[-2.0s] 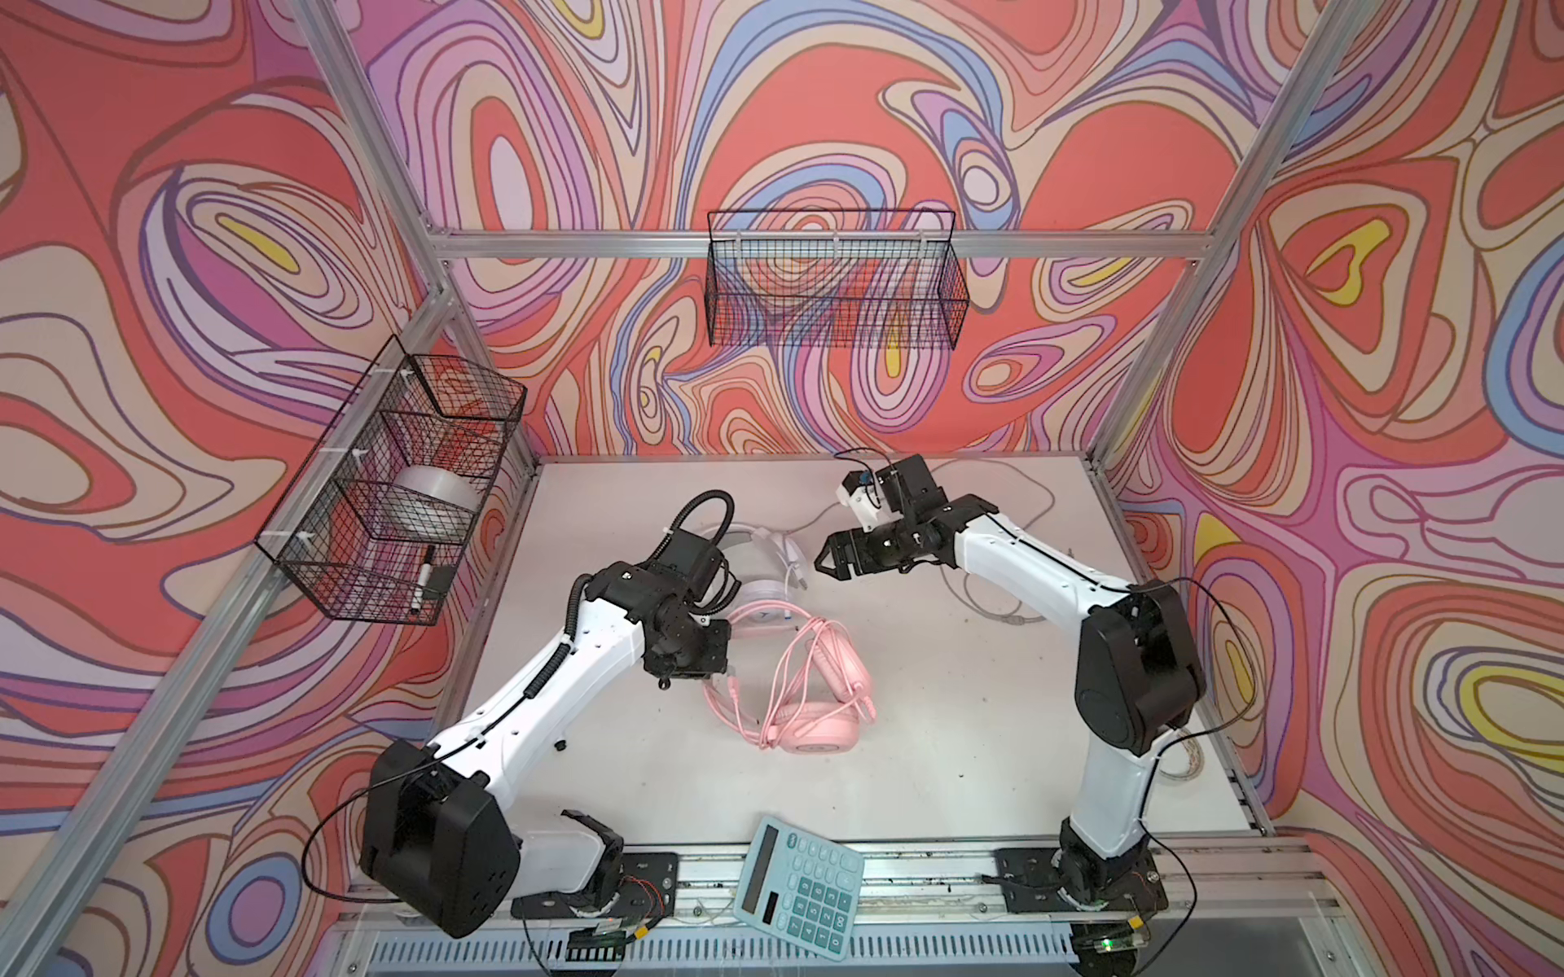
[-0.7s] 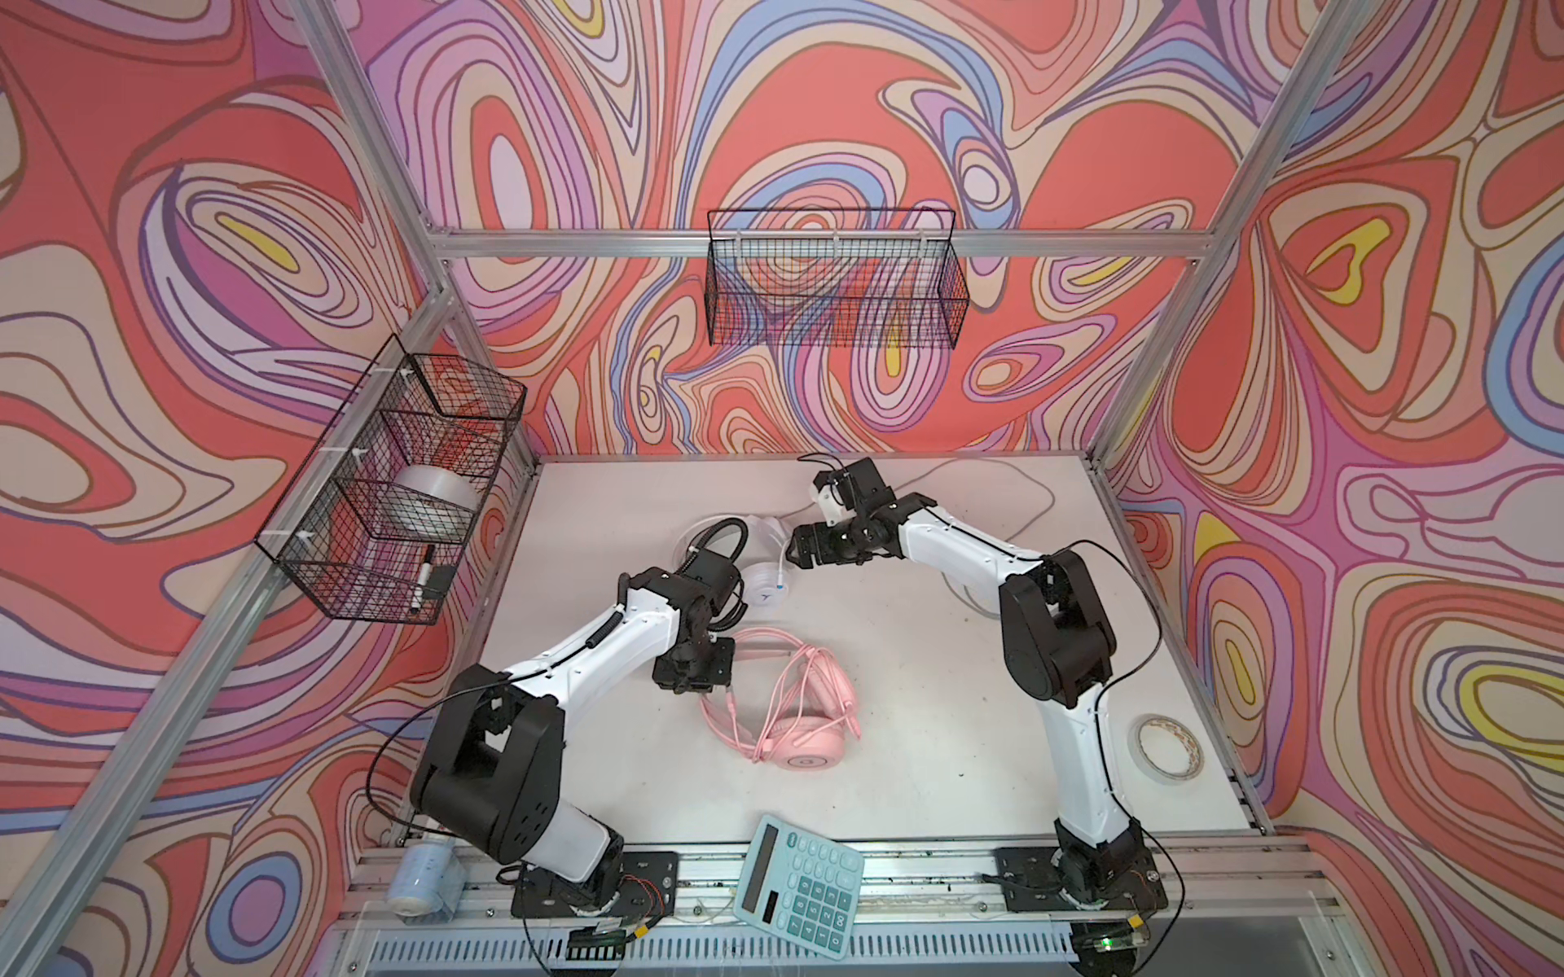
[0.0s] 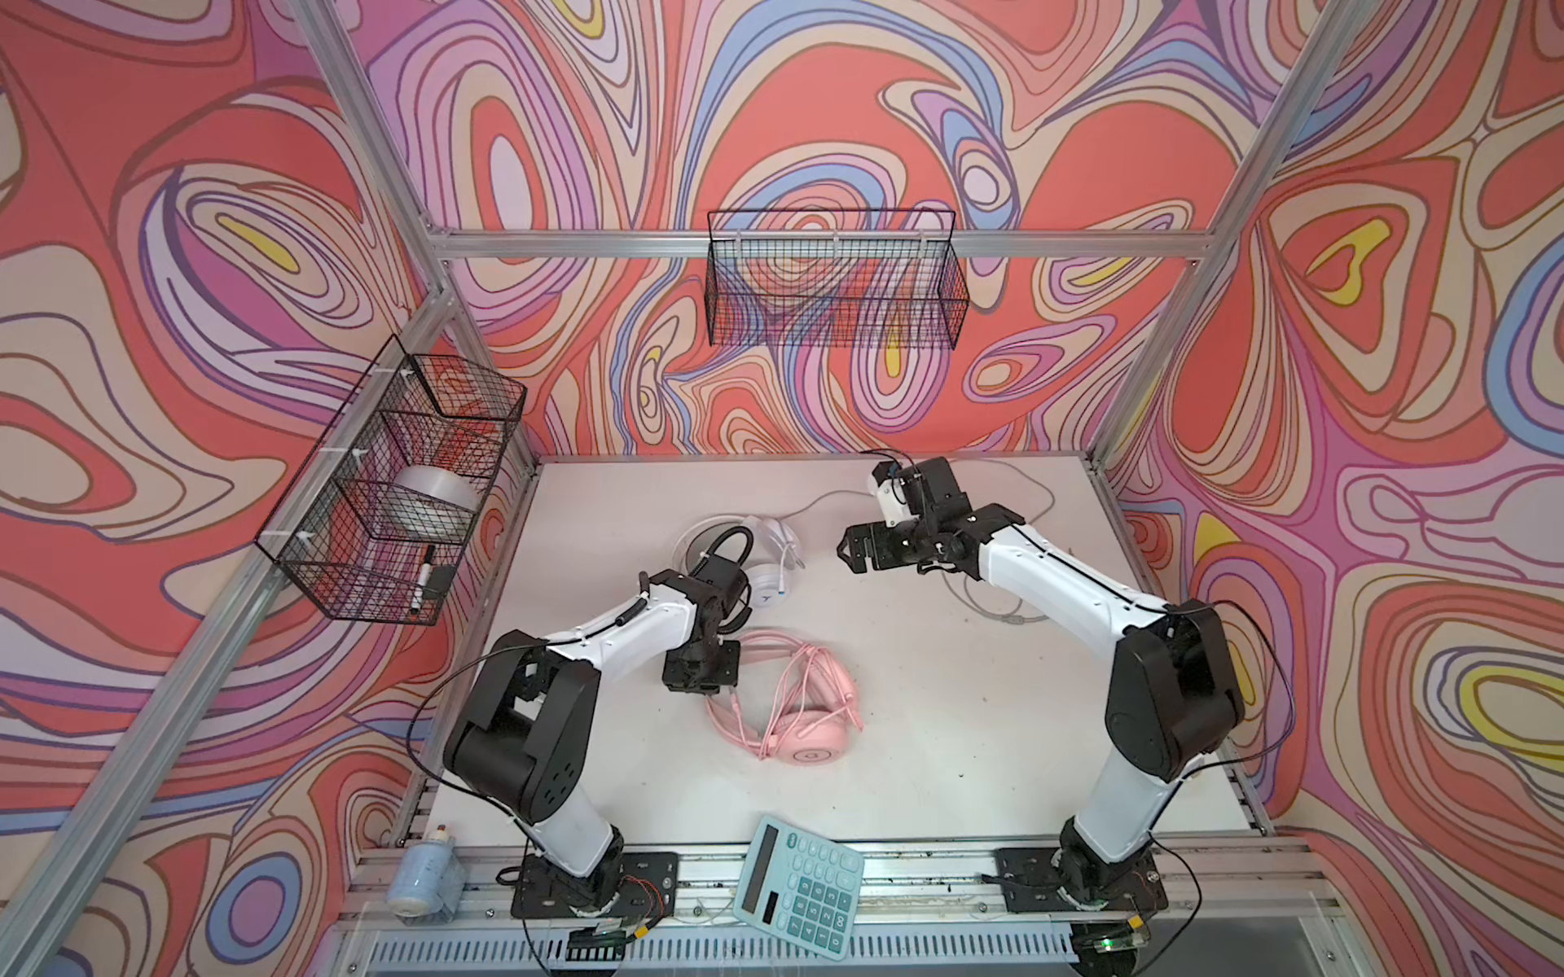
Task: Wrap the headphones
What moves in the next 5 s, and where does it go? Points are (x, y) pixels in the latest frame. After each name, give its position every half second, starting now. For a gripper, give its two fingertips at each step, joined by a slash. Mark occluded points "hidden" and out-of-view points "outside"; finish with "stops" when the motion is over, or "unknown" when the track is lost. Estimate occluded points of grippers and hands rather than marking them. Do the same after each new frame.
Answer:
robot's left gripper: (710, 691)/(714, 691) (702, 695)/(731, 695) (693, 696)/(740, 695) (678, 696)/(740, 690) (659, 671)/(723, 667) (641, 616)/(704, 604) (656, 576)/(708, 566) (662, 577)/(705, 570) (669, 573)/(698, 570) (673, 576)/(692, 574) (684, 573)/(687, 573)
robot's right gripper: (840, 550)/(890, 542) (858, 550)/(910, 541) (863, 550)/(916, 540) (861, 559)/(914, 549) (862, 570)/(913, 560) (868, 571)/(920, 560) (866, 566)/(918, 557) (867, 566)/(920, 557) (867, 565)/(920, 556) (867, 567)/(919, 558) (892, 566)/(946, 555)

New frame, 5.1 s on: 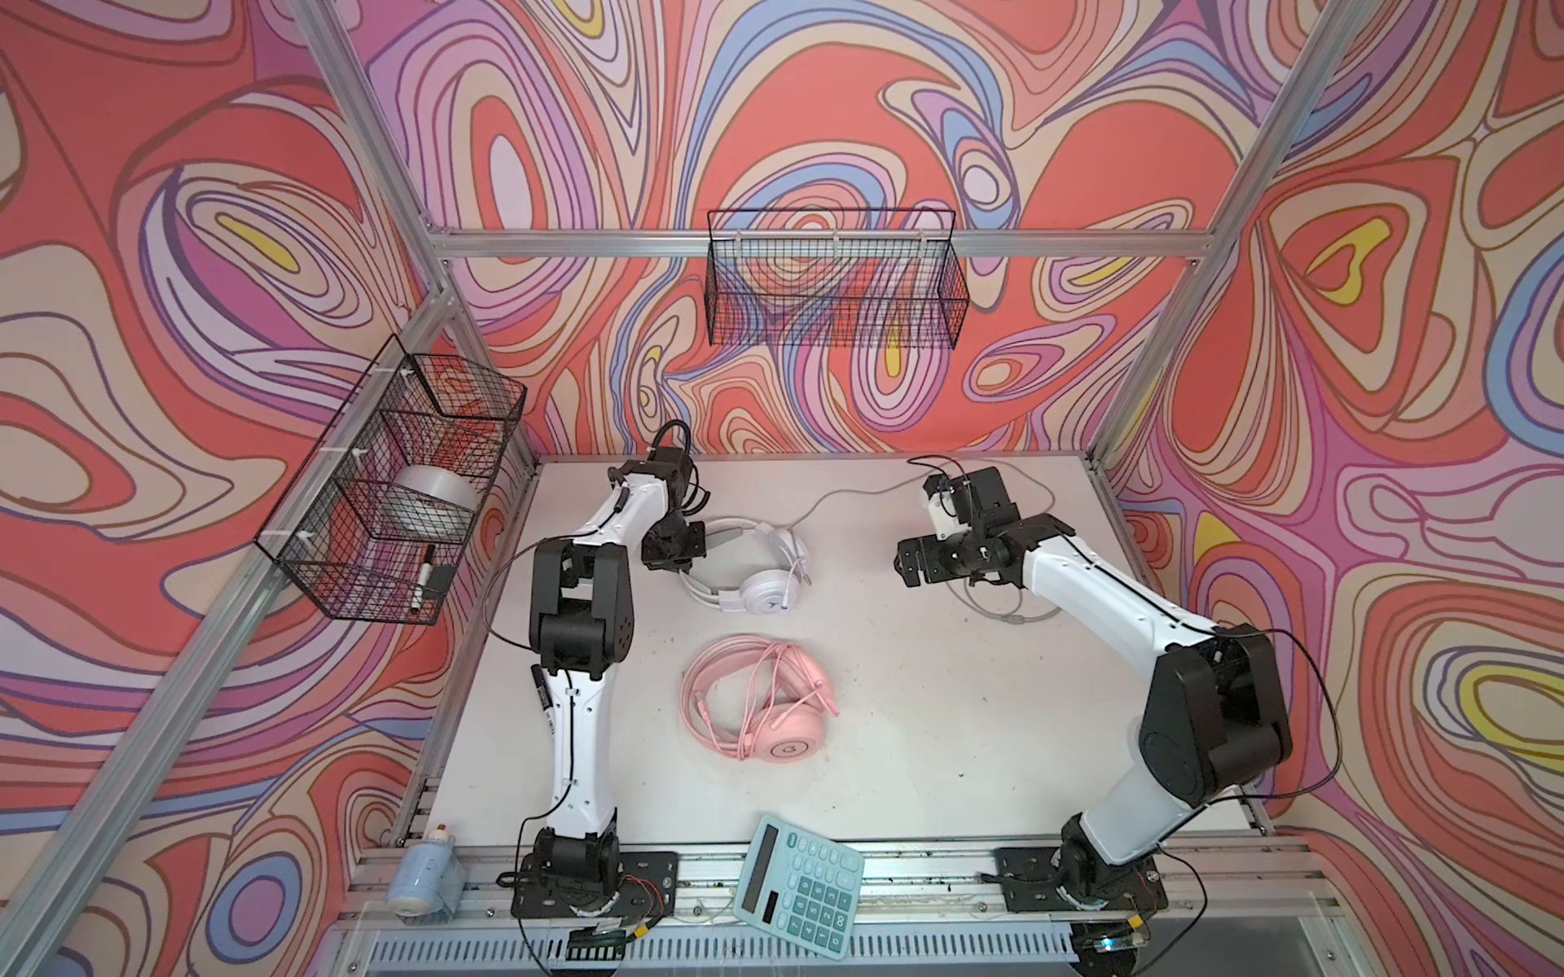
white headphones: (748, 567) (754, 546) (761, 525) (765, 510) (767, 504) (766, 497) (757, 493) (747, 489) (741, 492) (735, 505) (733, 525)
robot's left gripper: (686, 571)/(689, 571) (698, 511)/(701, 511) (698, 508)/(701, 508) (698, 513)/(701, 513) (698, 509)/(701, 508) (697, 507)/(700, 506) (692, 510)/(695, 508) (682, 516)/(686, 514) (674, 524)/(677, 521) (666, 536)/(669, 534) (665, 546)/(668, 545)
robot's right gripper: (898, 565)/(951, 555) (894, 541)/(940, 523) (866, 534)/(898, 494) (838, 542)/(860, 508) (837, 543)/(852, 526) (846, 563)/(853, 557) (848, 562)/(849, 561) (852, 598)/(853, 596) (834, 618)/(835, 616) (805, 617)/(805, 615) (788, 600)/(789, 598)

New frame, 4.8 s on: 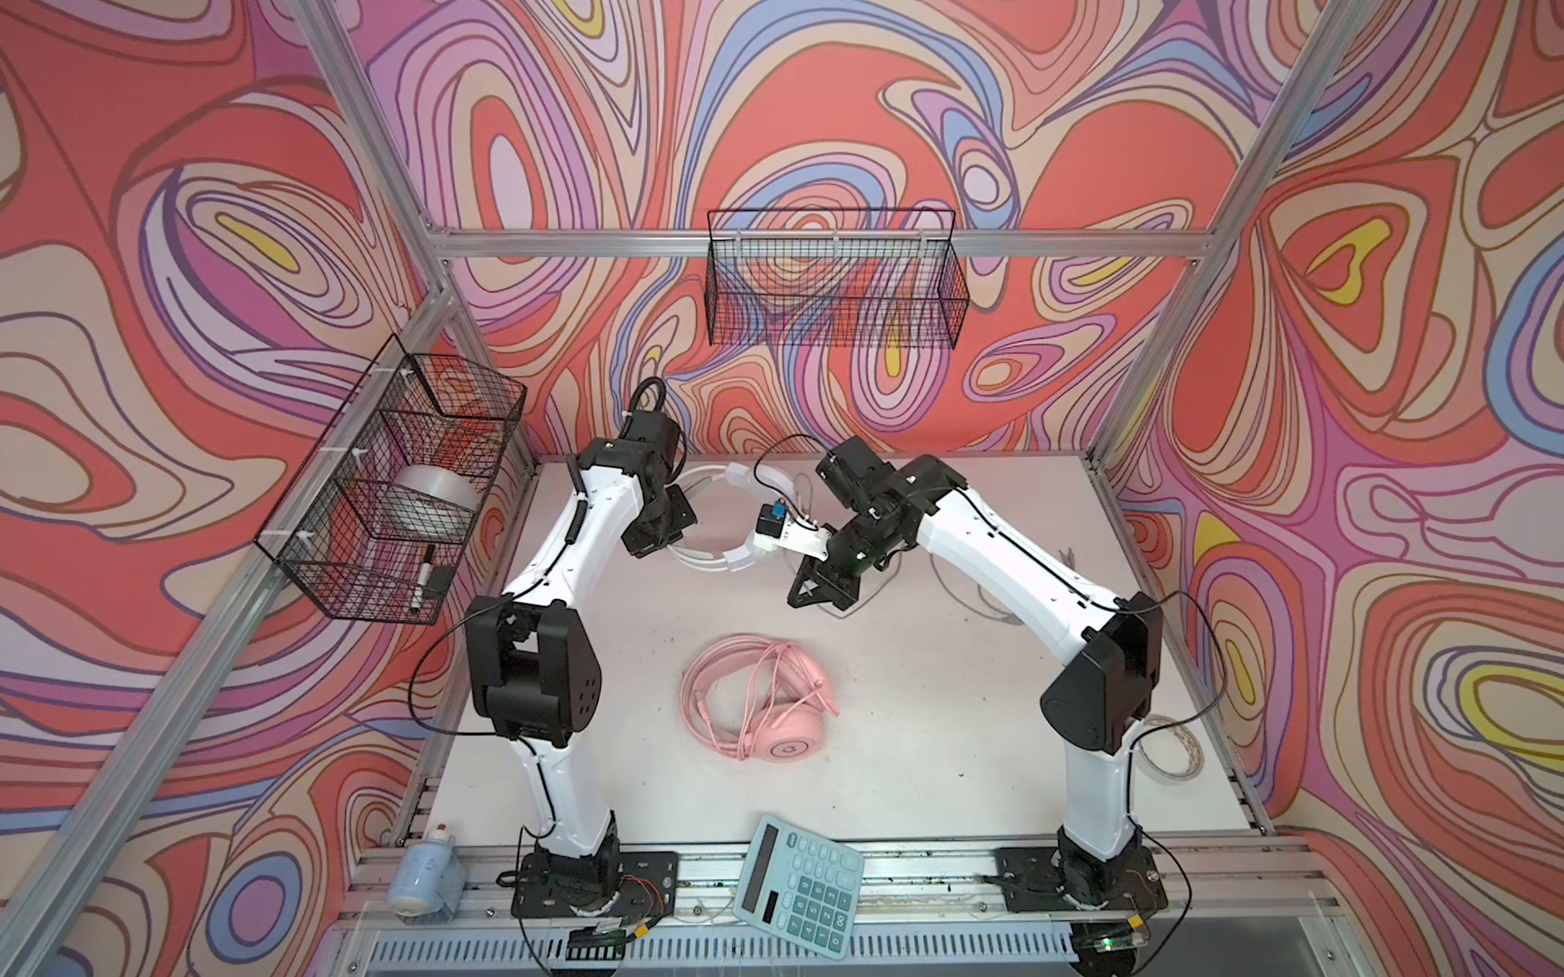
white headphones: (731, 518) (736, 534) (741, 547) (745, 550) (750, 552) stops
robot's right gripper: (793, 604)/(793, 602) (797, 592)/(798, 590) (819, 573)/(819, 571) (830, 582)/(830, 580) (839, 596)/(839, 594) (851, 608)/(851, 606) (823, 571)/(823, 569) (817, 545)/(818, 544) (861, 595)/(861, 593) (886, 606)/(887, 604) (833, 601)/(833, 599)

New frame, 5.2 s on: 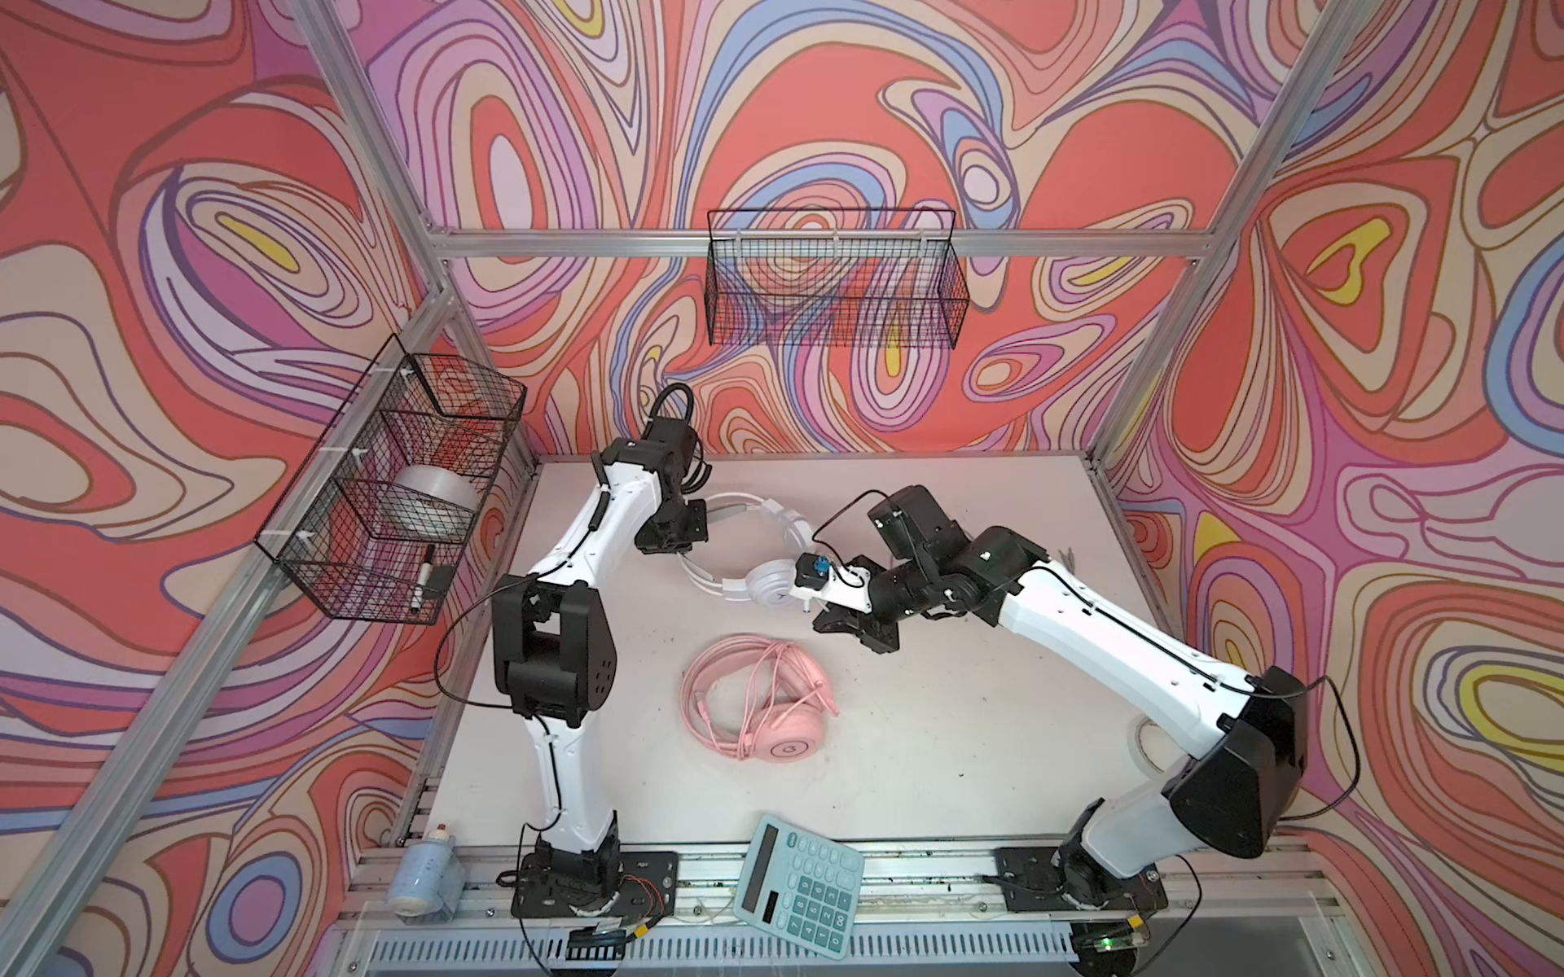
white headphones: (755, 547) (750, 537) (756, 541) (761, 543) (764, 540) (770, 520) (772, 508) (772, 502) (772, 501) (773, 496) (774, 484)
robot's left gripper: (682, 551)/(686, 550) (683, 550)/(686, 549) (690, 548)/(694, 547) (695, 554)/(698, 553) (699, 543)/(702, 542) (706, 529)/(709, 528) (708, 525)/(711, 523) (708, 518)/(712, 517) (707, 518)/(710, 517) (707, 518)/(709, 516) (707, 498)/(709, 497)
robot's right gripper: (818, 628)/(818, 626) (837, 674)/(837, 671) (883, 662)/(884, 660) (886, 572)/(887, 570) (842, 531)/(843, 530) (846, 571)/(848, 570) (844, 589)/(850, 588) (836, 599)/(871, 595) (878, 580)/(926, 574) (882, 580)/(928, 573) (845, 619)/(877, 599)

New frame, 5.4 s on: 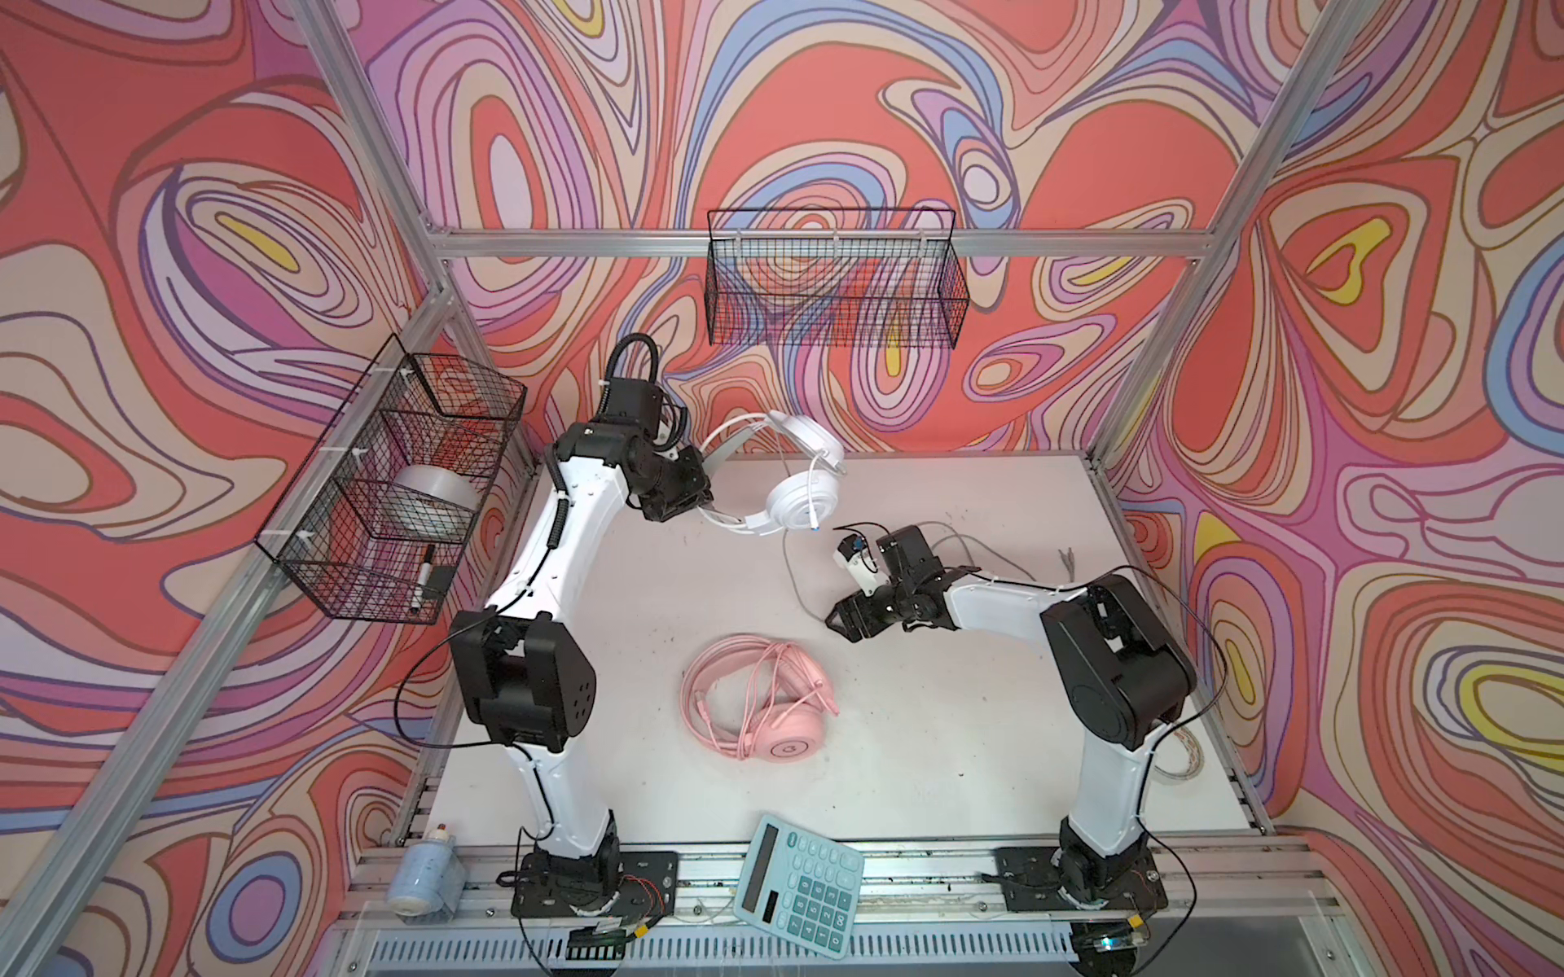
white headphones: (775, 474) (776, 465) (777, 460) (777, 461) (777, 459) (759, 471) (749, 491) (752, 521) (759, 543) (772, 539) (776, 539)
robot's left gripper: (709, 499)/(712, 497) (711, 486)/(713, 485) (712, 486)/(715, 485) (712, 488)/(715, 486) (711, 487)/(714, 485) (695, 496)/(698, 494) (680, 520)/(683, 518) (689, 543)/(692, 542) (691, 534)/(694, 534) (706, 522)/(709, 523) (710, 521)/(714, 522)
robot's right gripper: (828, 624)/(858, 606) (804, 623)/(828, 606) (787, 604)/(809, 591) (782, 601)/(797, 591) (789, 610)/(790, 609) (806, 618)/(807, 617) (804, 626)/(804, 624) (796, 567)/(797, 565) (813, 520)/(813, 518) stops

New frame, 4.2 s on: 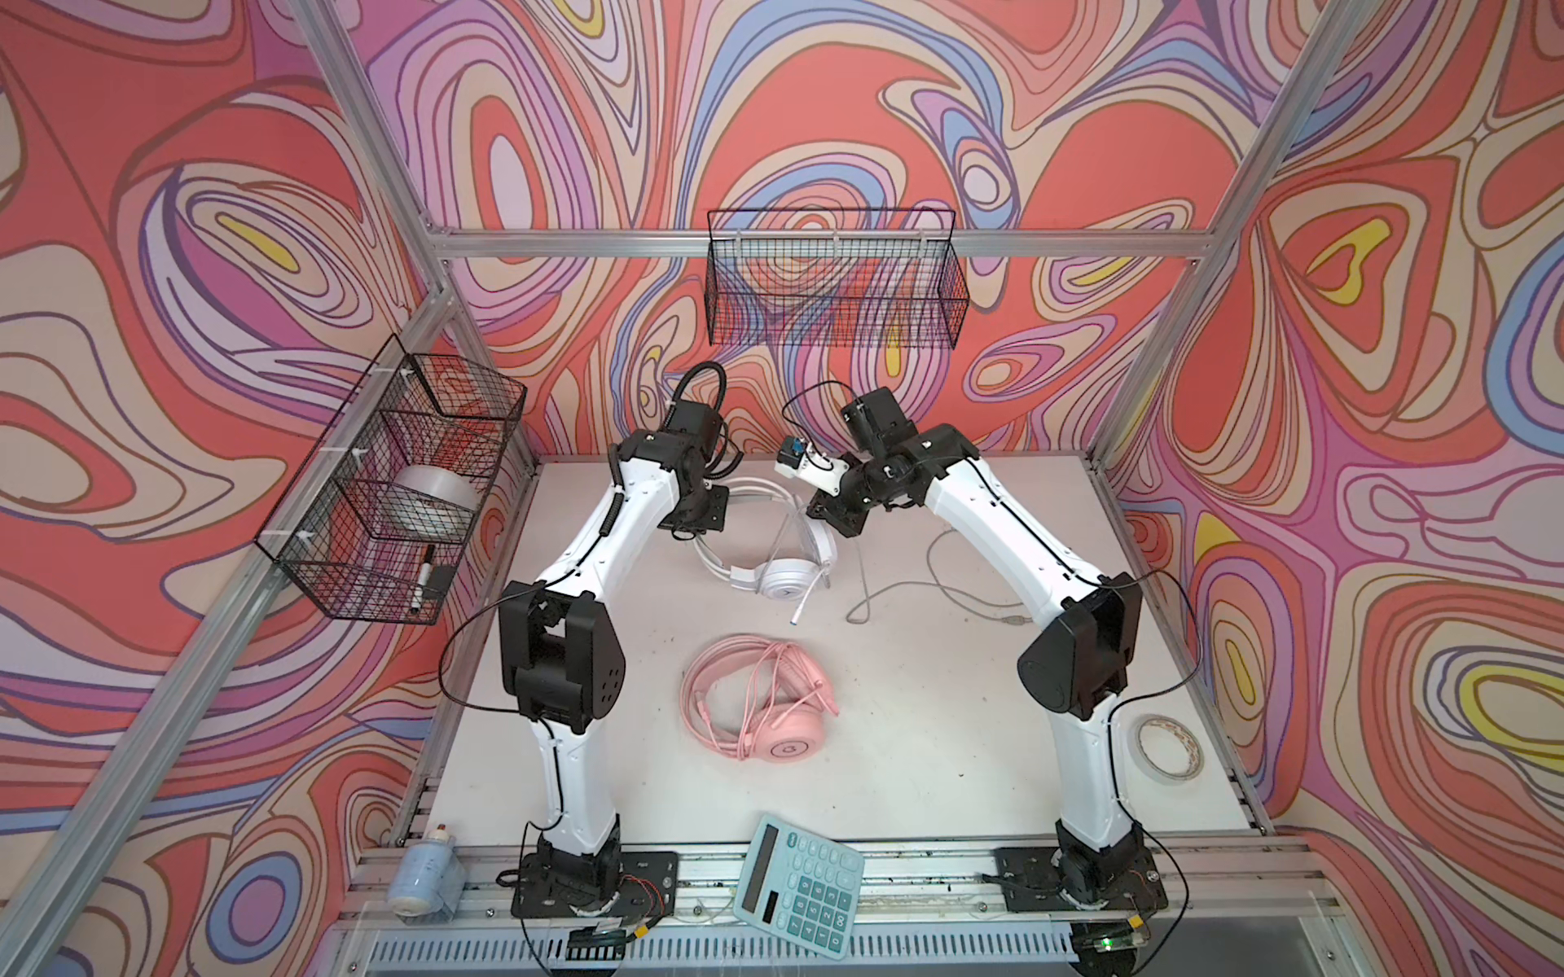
white headphones: (767, 540) (774, 538) (775, 542) (782, 550) (787, 550) (792, 537) (794, 525) (787, 484) (760, 462) (743, 468) (733, 482)
robot's left gripper: (699, 525)/(702, 526) (710, 520)/(714, 520) (710, 523)/(714, 524) (718, 526)/(722, 527) (726, 526)/(729, 527) (730, 524)/(733, 524) (732, 518)/(735, 517) (720, 491)/(723, 490) (697, 486)/(700, 484) (681, 501)/(684, 499) (668, 510)/(671, 508)
robot's right gripper: (812, 513)/(813, 511) (820, 501)/(821, 499) (815, 515)/(816, 514) (836, 523)/(841, 520) (832, 554)/(840, 550) (824, 561)/(833, 559) (817, 574)/(826, 572) (818, 586)/(827, 585) (824, 600)/(833, 598) (830, 613)/(835, 612) (804, 641)/(805, 640)

